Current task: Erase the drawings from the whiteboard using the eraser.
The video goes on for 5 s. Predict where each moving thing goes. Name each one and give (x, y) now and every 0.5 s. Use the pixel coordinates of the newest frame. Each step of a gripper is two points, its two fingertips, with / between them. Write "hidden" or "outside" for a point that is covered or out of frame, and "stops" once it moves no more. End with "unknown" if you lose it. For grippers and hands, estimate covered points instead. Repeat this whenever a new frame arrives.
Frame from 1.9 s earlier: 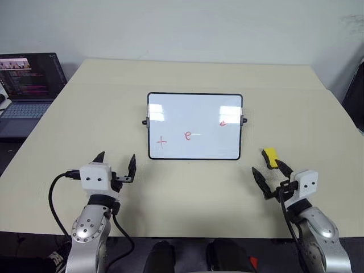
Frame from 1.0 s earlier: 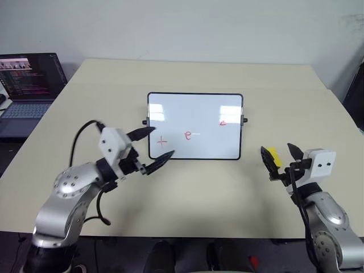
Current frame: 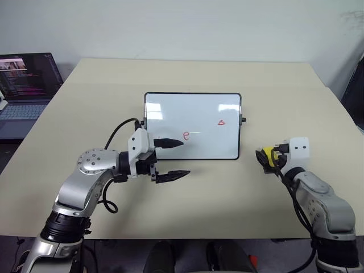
yellow and black eraser: (270, 158) (271, 157) (271, 156) (271, 156) (244, 167) (226, 160) (205, 149) (172, 142) hidden hidden hidden
left gripper: (184, 143)/(191, 171) (183, 145)/(189, 173) (182, 146)/(188, 175) (177, 150)/(185, 177) (167, 151)/(178, 175) (150, 156)/(165, 178) (134, 159)/(150, 179) (129, 160)/(145, 178) stops
right gripper: (255, 151)/(279, 151) (259, 151)/(277, 151) (262, 151)/(276, 151) (261, 151)/(275, 151) (233, 165)/(246, 159) (214, 161)/(226, 153) (194, 151)/(203, 141) (165, 146)/(170, 135) (160, 145)/(164, 133) stops

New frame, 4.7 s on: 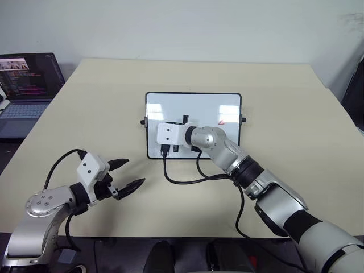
yellow and black eraser: hidden hidden hidden hidden hidden hidden hidden hidden (191, 133) (191, 143) (190, 142)
left gripper: (129, 160)/(146, 179) (130, 160)/(146, 179) (131, 160)/(147, 180) (134, 161)/(149, 180) (137, 161)/(151, 181) (141, 158)/(154, 179) (146, 154)/(158, 175) (151, 149)/(162, 171) (154, 146)/(165, 168) (154, 147)/(165, 169) (154, 150)/(165, 172)
right gripper: (163, 140)/(166, 128) (161, 147)/(164, 135) (160, 152)/(162, 141) (162, 153)/(164, 141) (164, 153)/(166, 141) (168, 146)/(171, 134) (176, 146)/(181, 135) (184, 147)/(190, 135) (185, 137)/(191, 125) (186, 147)/(191, 136) (184, 146)/(190, 135)

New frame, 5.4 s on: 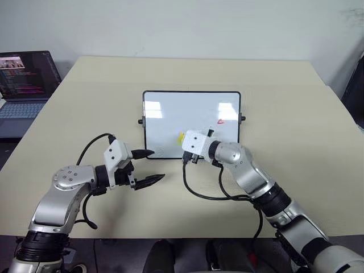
yellow and black eraser: (187, 140) (192, 138) (196, 136) (191, 136) (189, 135) (189, 138) (220, 147) (220, 151) (226, 135) (231, 120) (224, 125)
left gripper: (155, 152)/(166, 175) (157, 151)/(167, 174) (160, 150)/(169, 173) (157, 151)/(166, 174) (156, 151)/(166, 174) (158, 149)/(168, 172) (165, 140)/(175, 164) (154, 147)/(166, 169) (158, 136)/(170, 159) (161, 128)/(172, 152) (162, 130)/(173, 154)
right gripper: (182, 144)/(187, 133) (186, 142)/(192, 130) (189, 139)/(197, 128) (184, 140)/(189, 128) (183, 139)/(188, 128) (184, 142)/(190, 131) (211, 148)/(221, 139) (210, 152)/(221, 143) (217, 137)/(227, 128) (224, 122)/(233, 113) (216, 127)/(225, 118)

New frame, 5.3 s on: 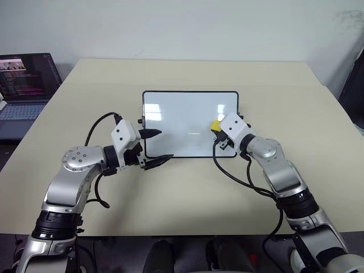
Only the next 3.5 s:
yellow and black eraser: (219, 128) (221, 130) (223, 135) (238, 145) (262, 155) (267, 156) (269, 158) (271, 160)
left gripper: (162, 132)/(174, 155) (164, 133)/(175, 156) (166, 133)/(177, 157) (179, 134)/(187, 159) (199, 136)/(204, 164) (204, 141)/(207, 169) (155, 151)/(171, 173) (105, 147)/(133, 156)
right gripper: (211, 130)/(221, 121) (213, 132)/(222, 123) (215, 138)/(224, 128) (229, 146)/(240, 138) (254, 153)/(267, 149) (258, 151)/(275, 150) (234, 165)/(257, 153) (249, 176)/(272, 165)

